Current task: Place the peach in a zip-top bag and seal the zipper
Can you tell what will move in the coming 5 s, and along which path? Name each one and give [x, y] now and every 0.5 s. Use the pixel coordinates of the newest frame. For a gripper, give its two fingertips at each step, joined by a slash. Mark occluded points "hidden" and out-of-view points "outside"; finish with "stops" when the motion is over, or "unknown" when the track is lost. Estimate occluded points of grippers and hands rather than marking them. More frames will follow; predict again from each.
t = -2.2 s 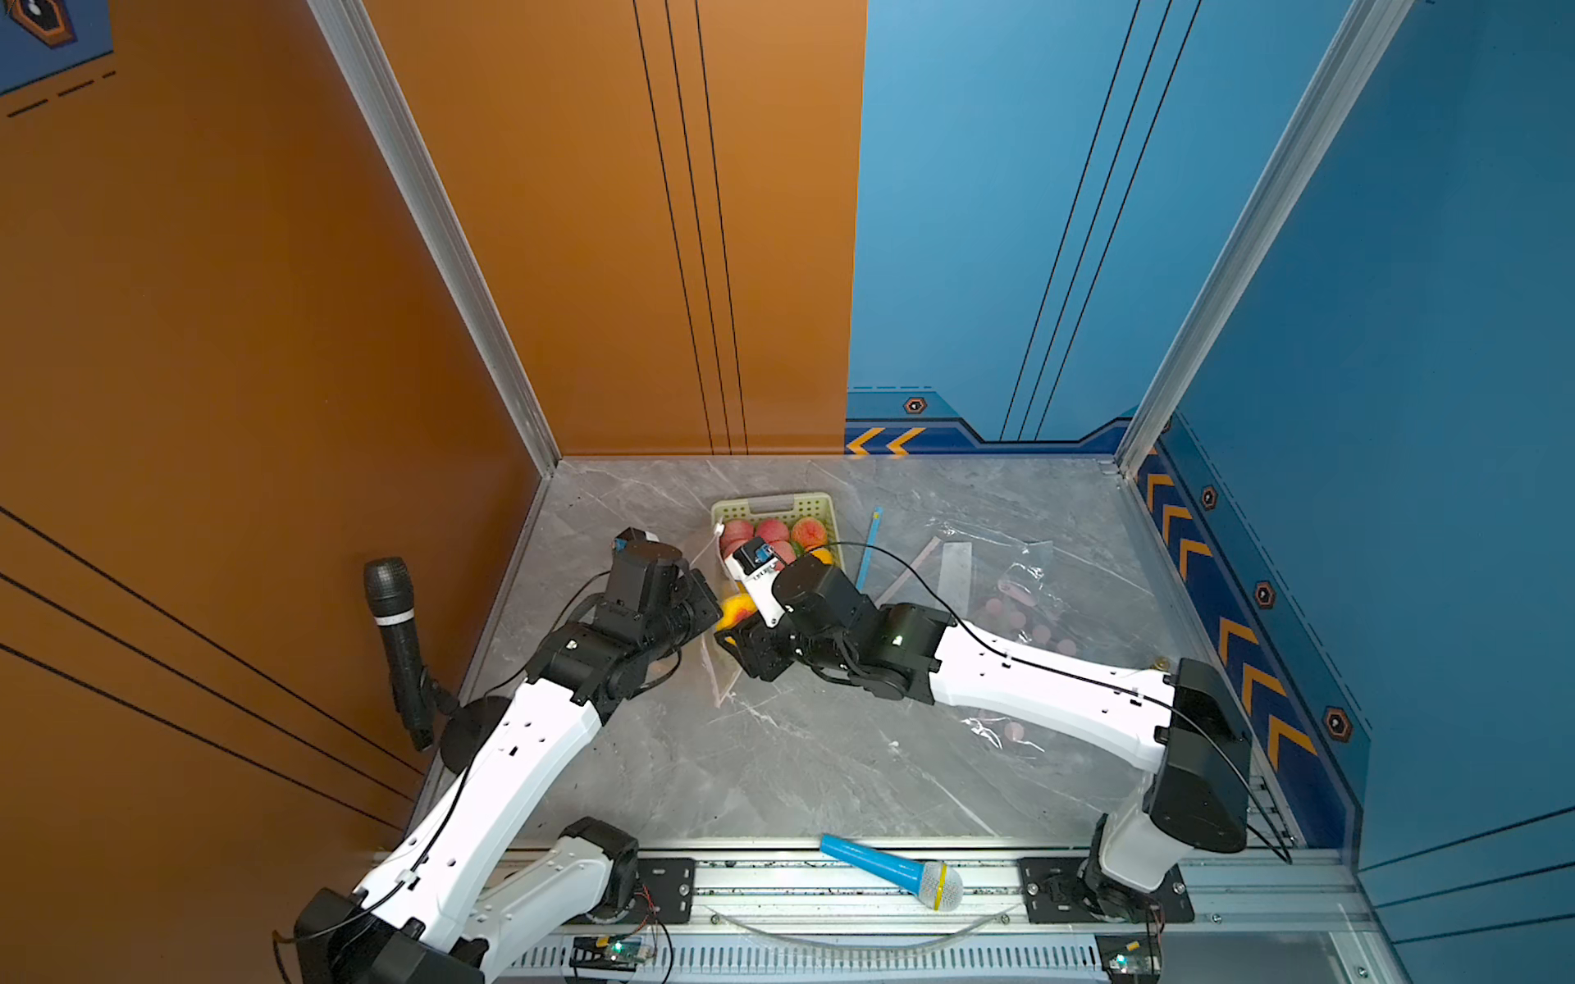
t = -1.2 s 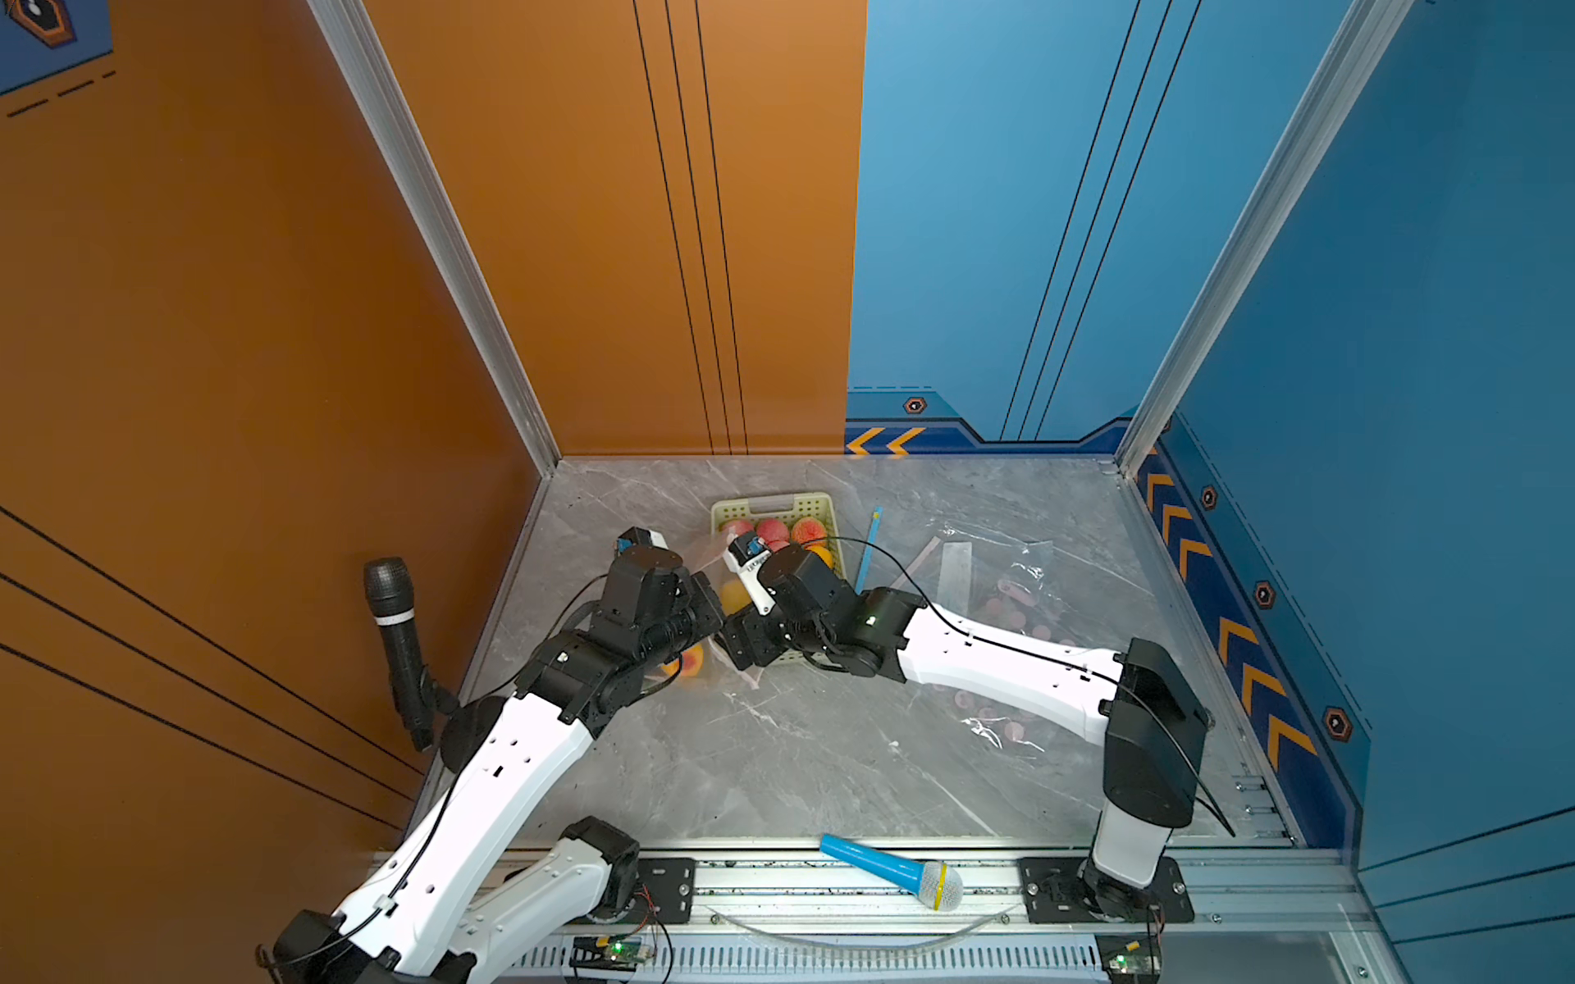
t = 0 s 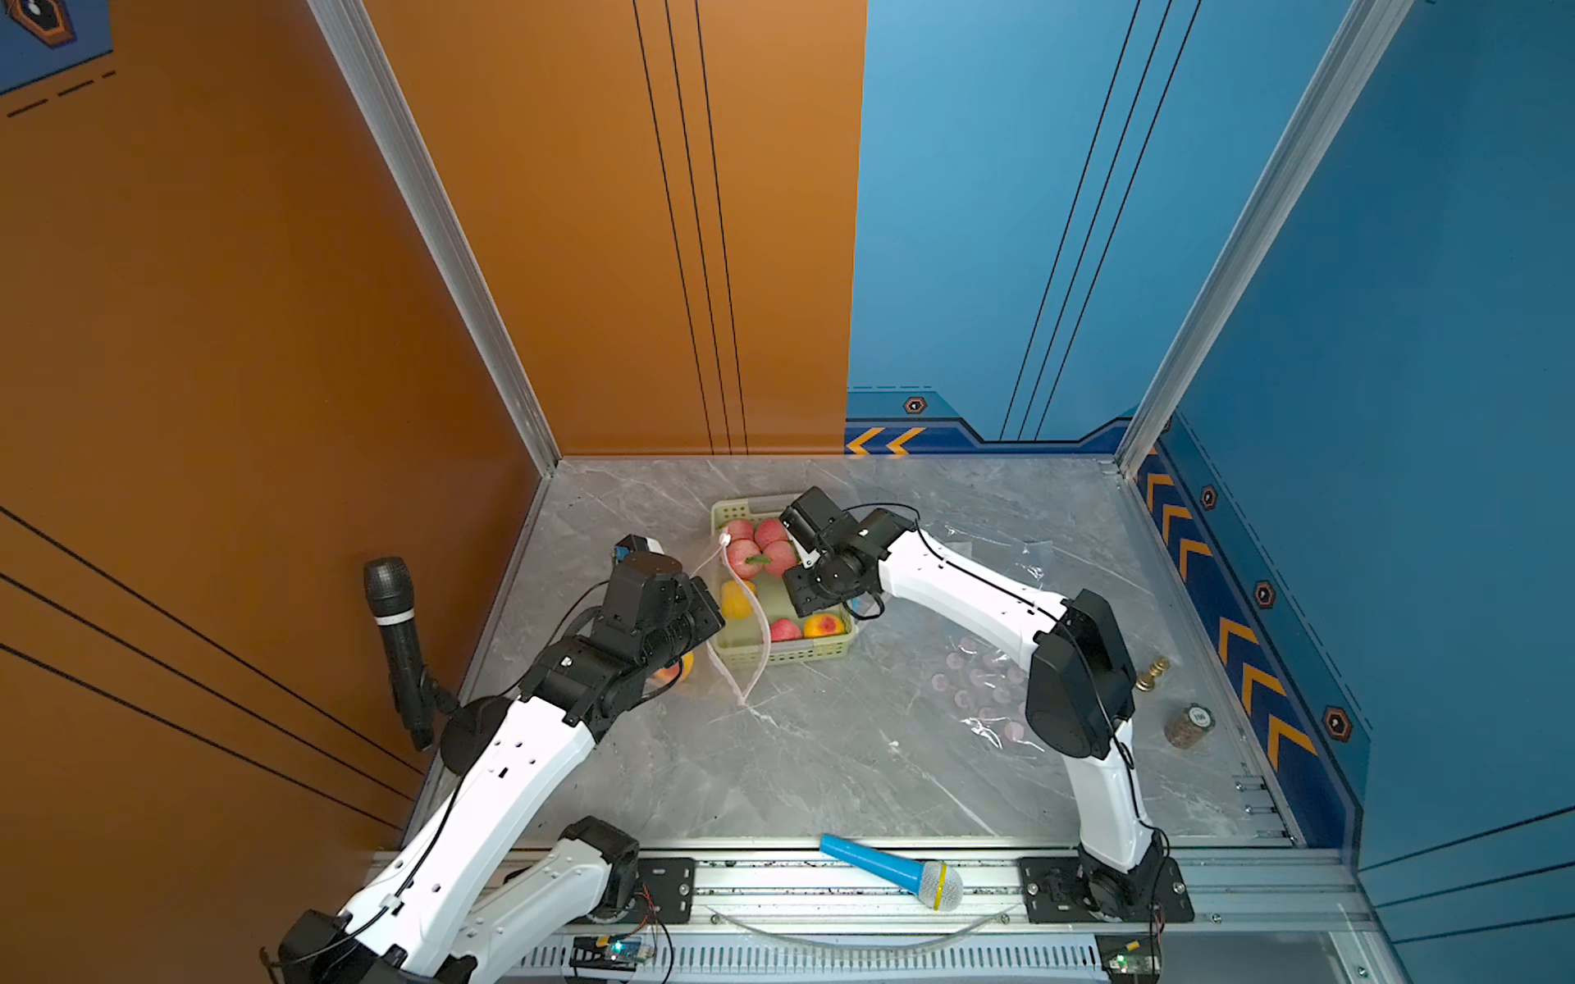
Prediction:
robot's right gripper: [794, 600]/[827, 587] [802, 621]/[833, 604] [807, 632]/[835, 613] [809, 640]/[840, 616] [814, 641]/[837, 622] [797, 593]/[823, 577] [785, 584]/[810, 574] [782, 599]/[819, 585] [784, 602]/[824, 587] [789, 617]/[825, 603] [798, 611]/[829, 598]

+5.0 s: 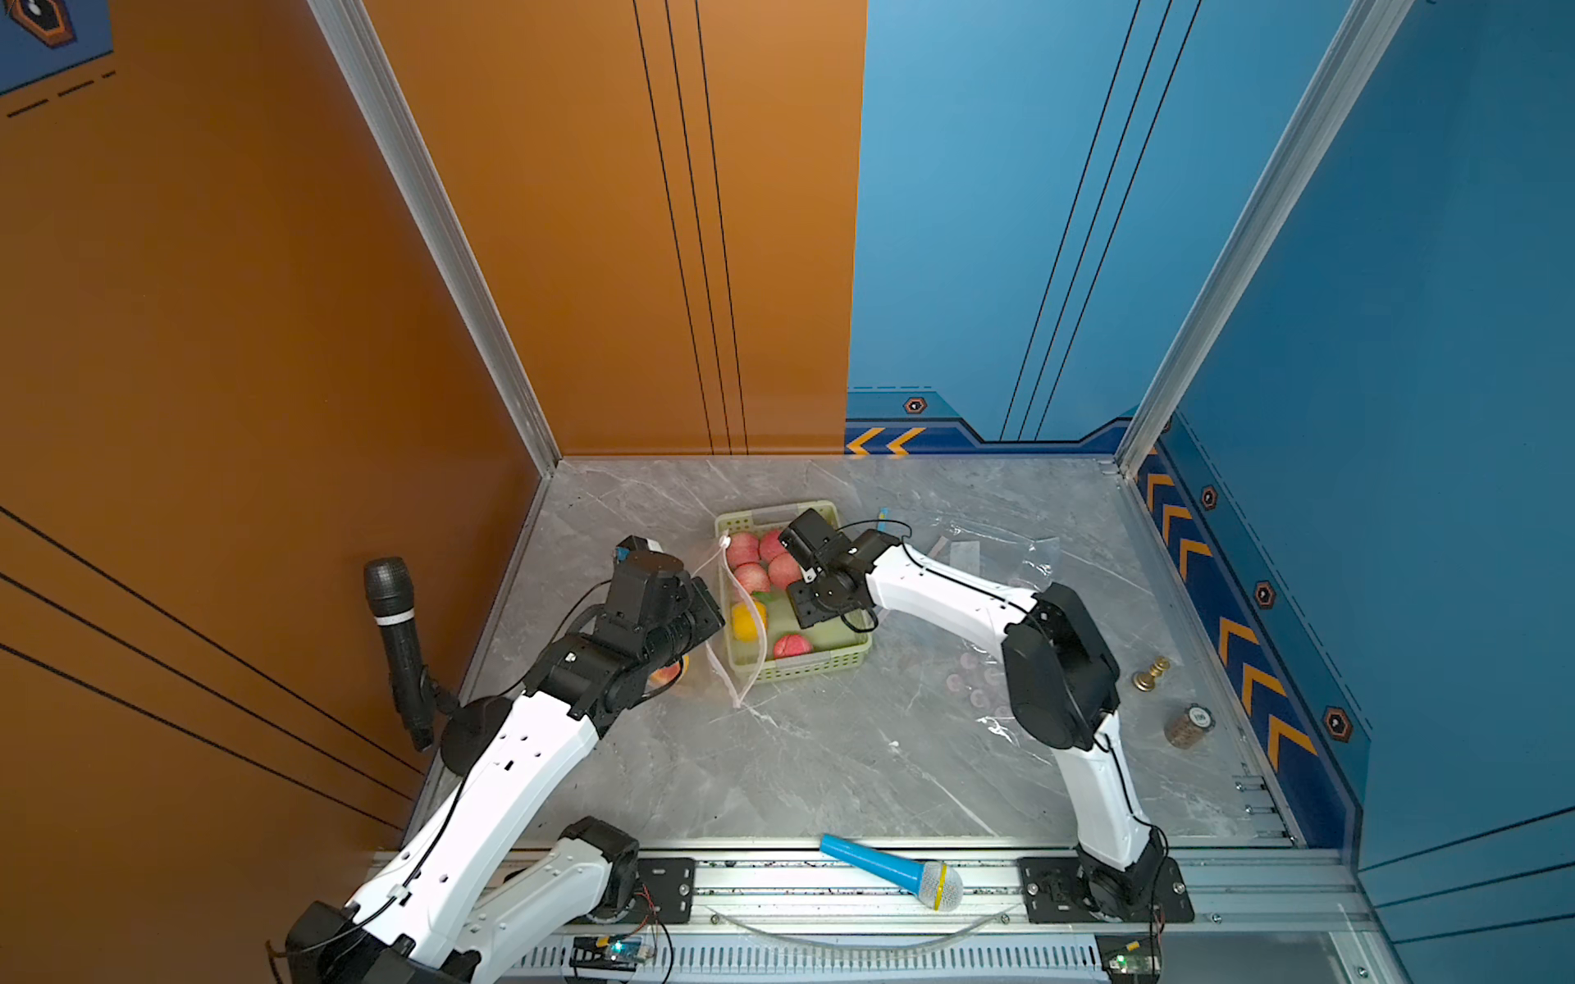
orange-red peach: [667, 669] [672, 659] [674, 659] [664, 659] [662, 659] [660, 658] [658, 657] [661, 658] [672, 661] [682, 663] [718, 676]
yellow-orange peach: hidden [785, 576] [738, 600] [699, 659] [694, 657] [690, 656] [686, 655] [688, 653] [696, 648] [705, 644] [745, 649]
robot's left gripper: [710, 602]/[711, 602] [708, 591]/[708, 591] [710, 590]/[711, 589] [708, 589]/[709, 589] [706, 587]/[707, 587] [704, 586]/[705, 585] [702, 584]/[702, 584] [700, 579]/[701, 579] [702, 579]/[703, 579] [686, 575]/[707, 557] [592, 559]/[638, 517]
robot's right gripper: [798, 611]/[829, 598] [772, 591]/[805, 576] [721, 619]/[753, 601] [710, 621]/[756, 594] [745, 612]/[781, 594] [721, 679]/[759, 658] [722, 672]/[759, 655] [723, 672]/[762, 656] [712, 644]/[744, 634] [740, 628]/[741, 627] [760, 614]/[761, 612]

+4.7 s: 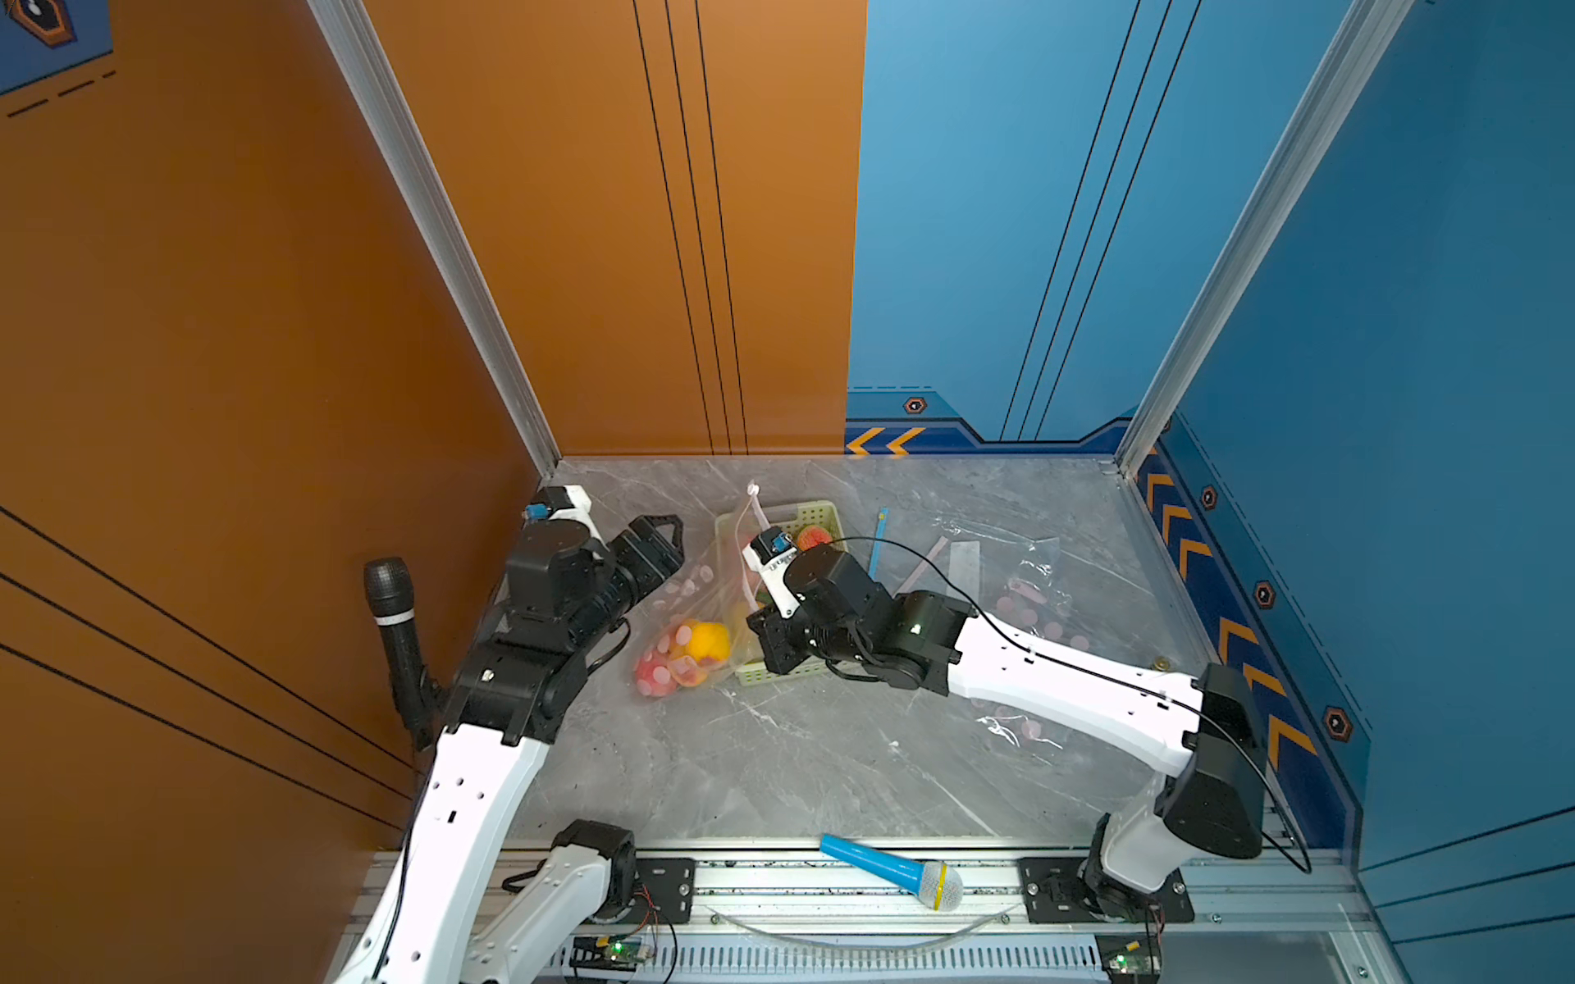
orange-red peach: [687, 664] [739, 684] [815, 684] [871, 682] [885, 685] [886, 688] [865, 697] [842, 707] stops
yellow-orange peach: [709, 642] [768, 654] [834, 649] [886, 644] [899, 647] [892, 653] [867, 663] [842, 672] stops
pink-dotted zip-top bag: [706, 608] [743, 630] [798, 641] [861, 638] [886, 638] [886, 641] [879, 650] [870, 661] stops
robot's left gripper: [641, 552]/[678, 521] [602, 567]/[647, 526] [624, 579]/[665, 542] [678, 587]/[718, 579] [784, 596]/[828, 641] [807, 608]/[820, 624] [806, 604]/[807, 605] [812, 611]/[812, 612] [814, 616]/[814, 617] stops
robot's right gripper: [750, 622]/[751, 621] [785, 595]/[786, 593] [864, 587]/[865, 585] [940, 578]/[941, 576] [946, 581]/[947, 580] [944, 581]/[946, 579] [944, 599]/[973, 574] [923, 600]/[954, 564] [834, 622]/[849, 582] [806, 628]/[812, 595] [799, 625]/[801, 601]

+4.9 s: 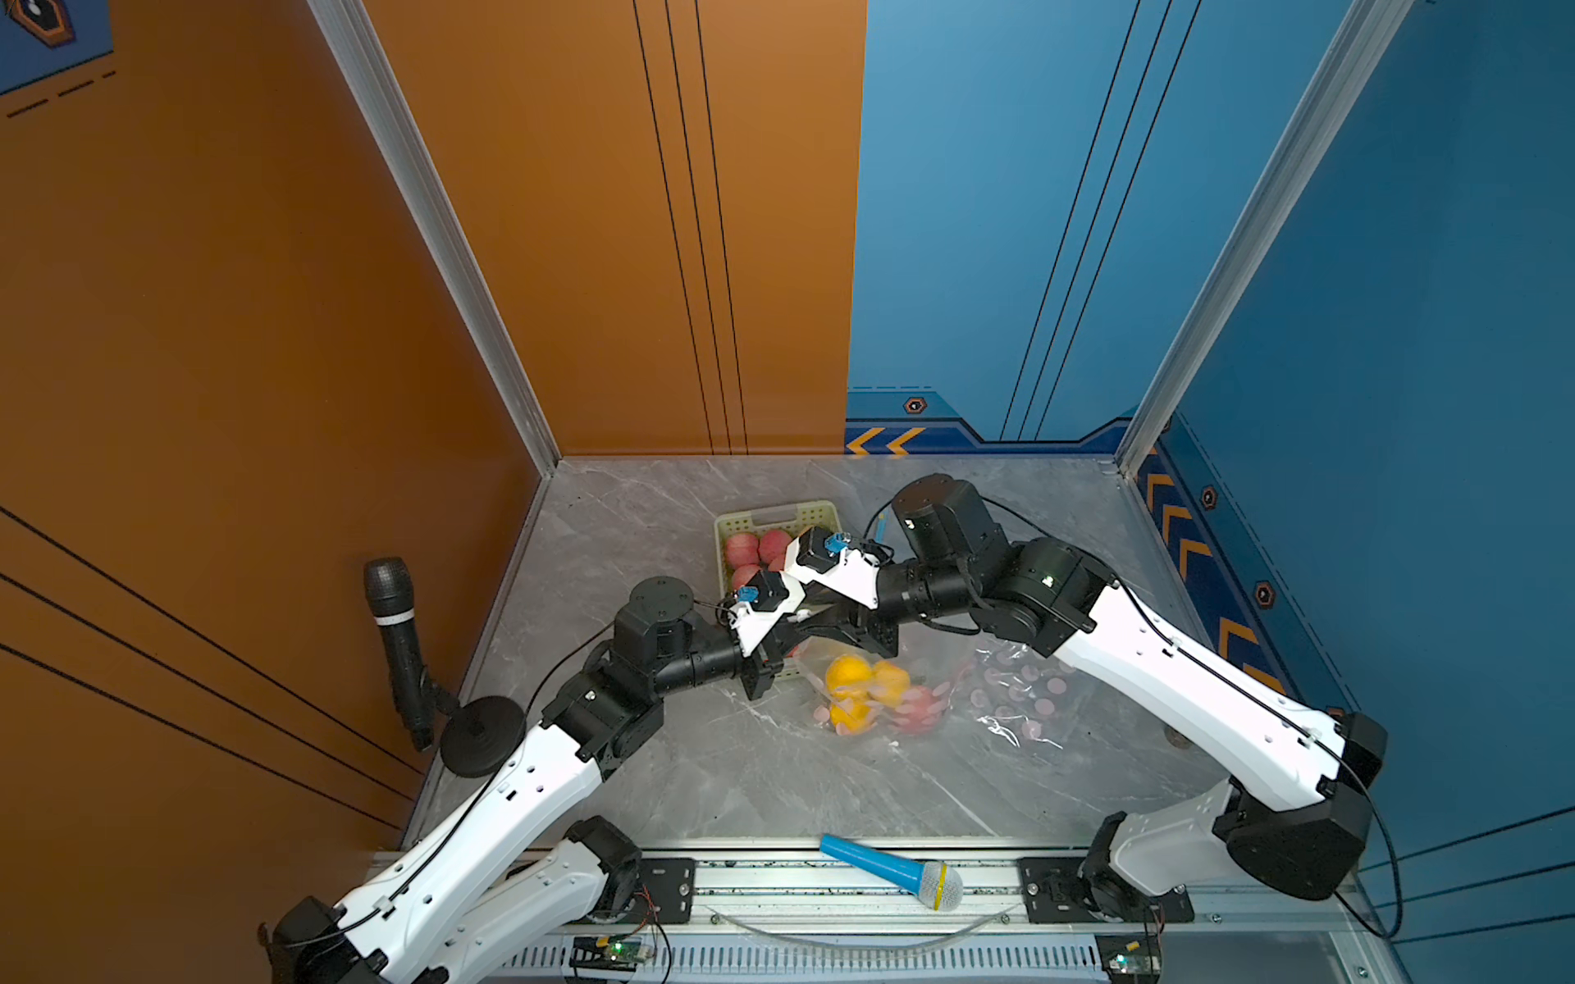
orange-red peach: [851, 711] [851, 713] [851, 714] [850, 716] [843, 718] [831, 715] [815, 712] [798, 716] [775, 721] [758, 721] [752, 721]
yellow-orange peach: [849, 676] [849, 676] [849, 677] [847, 679] [839, 681] [832, 679] [819, 678] [802, 682] [778, 683] [761, 681] [756, 681]
pink-dotted zip-top bag: [869, 672] [869, 672] [869, 672] [867, 675] [860, 677] [853, 677] [845, 675] [833, 675] [816, 671] [803, 669] [800, 667]
robot's left gripper: [822, 625]/[822, 626] [822, 625]/[822, 626] [821, 625]/[822, 626] [822, 626]/[822, 627] [812, 624]/[813, 625] [807, 622]/[808, 622] [796, 614]/[796, 615] [779, 609]/[779, 609] [750, 601]/[750, 601] [730, 597]/[731, 598] [729, 597]/[730, 597]
robot's right gripper: [798, 628]/[801, 601] [800, 630]/[802, 612] [806, 624]/[806, 618] [818, 623]/[819, 616] [825, 619]/[825, 613] [843, 615]/[844, 609] [861, 611]/[862, 605] [896, 619]/[897, 612] [919, 617]/[921, 611] stops

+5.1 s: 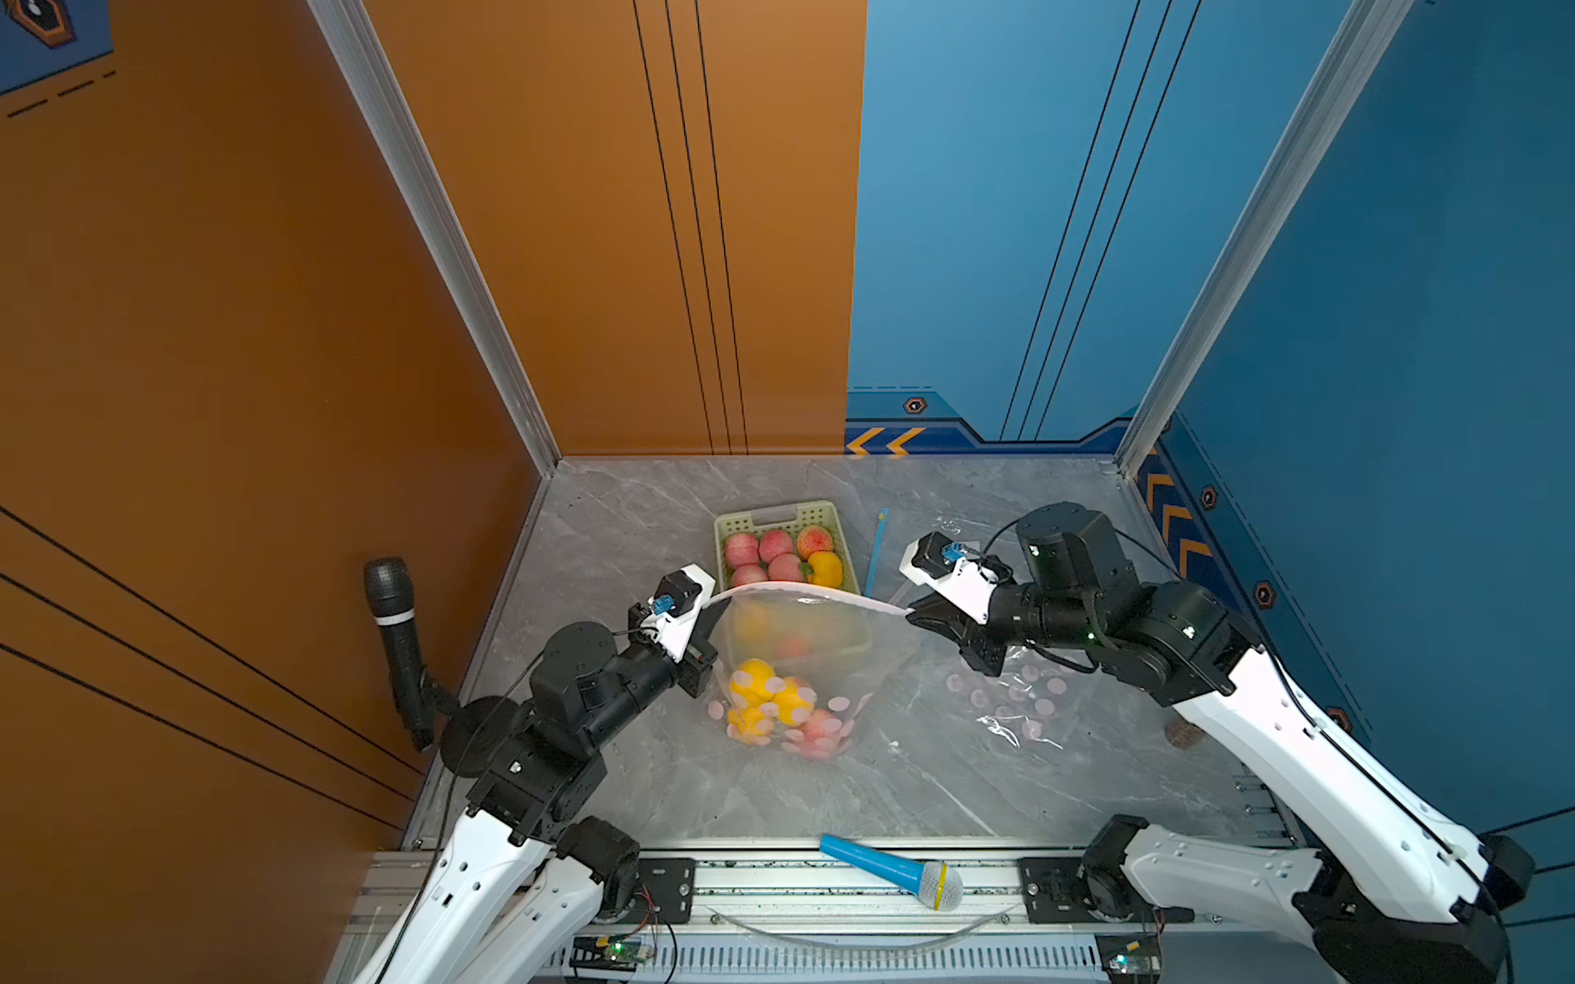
orange-red peach: [751, 721] [746, 718] [736, 708] [642, 633] [626, 560] [634, 510] [642, 556] [636, 555] stops
yellow-orange peach: [756, 681] [751, 679] [738, 669] [651, 590] [624, 518] [639, 490] [662, 563] [660, 563] [660, 563] hidden [660, 563]
pink-dotted zip-top bag: [800, 667] [795, 662] [790, 654] [721, 568] [669, 467] [653, 435] [667, 497] stops
robot's left gripper: [728, 597]/[728, 597] [721, 595]/[722, 596] [721, 583]/[721, 584] [638, 480]/[639, 481] [596, 389]/[597, 388] [615, 430]/[616, 430] [634, 505]/[639, 504] [596, 488]/[658, 471] [593, 487]/[661, 470] [674, 641]/[738, 627] [695, 679]/[747, 656]
robot's right gripper: [910, 616]/[912, 611] [915, 607]/[917, 602] [898, 627]/[931, 558] [956, 588]/[1018, 543] [952, 579]/[1019, 548] [935, 581]/[1000, 553] [936, 581]/[1000, 554] [929, 581]/[993, 558] [958, 562]/[1026, 560] [994, 594]/[1045, 605] [953, 663]/[1005, 658]

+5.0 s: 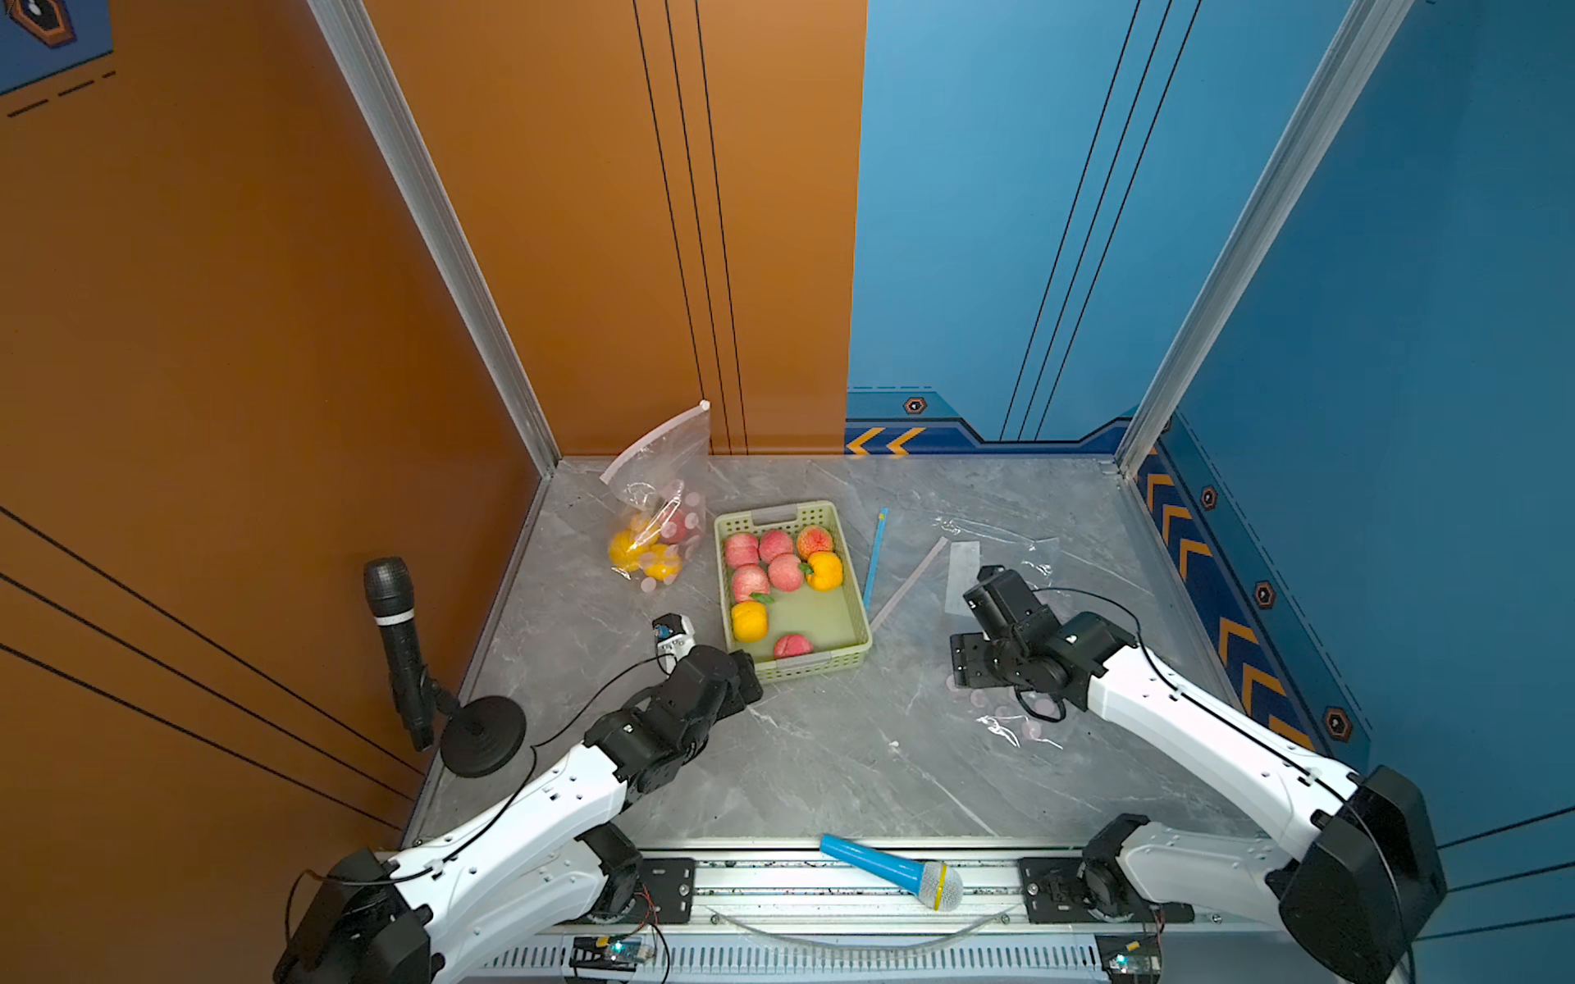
pink-dotted zip-top bag: [984, 640] [984, 640] [983, 632] [982, 621] [985, 619] [989, 622] [989, 622] [986, 623] [980, 626] [954, 641] [851, 669]
robot's left gripper: [695, 681]/[748, 658] [702, 646]/[749, 623] [726, 622]/[772, 603] [747, 585]/[792, 565] [740, 568]/[788, 548] [753, 566]/[801, 548] [847, 589]/[898, 567] [891, 599]/[936, 576] [927, 587]/[933, 584] [937, 552]/[937, 553] [831, 631]/[832, 632]
robot's right gripper: [956, 660]/[1008, 656] [929, 701]/[984, 680] [936, 679]/[984, 668] [953, 663]/[965, 661] [968, 643]/[969, 643] [986, 616]/[987, 615] [984, 615]/[986, 615] [976, 617]/[978, 617] [970, 619]/[972, 619] [978, 574]/[1022, 572] [974, 550]/[1010, 536]

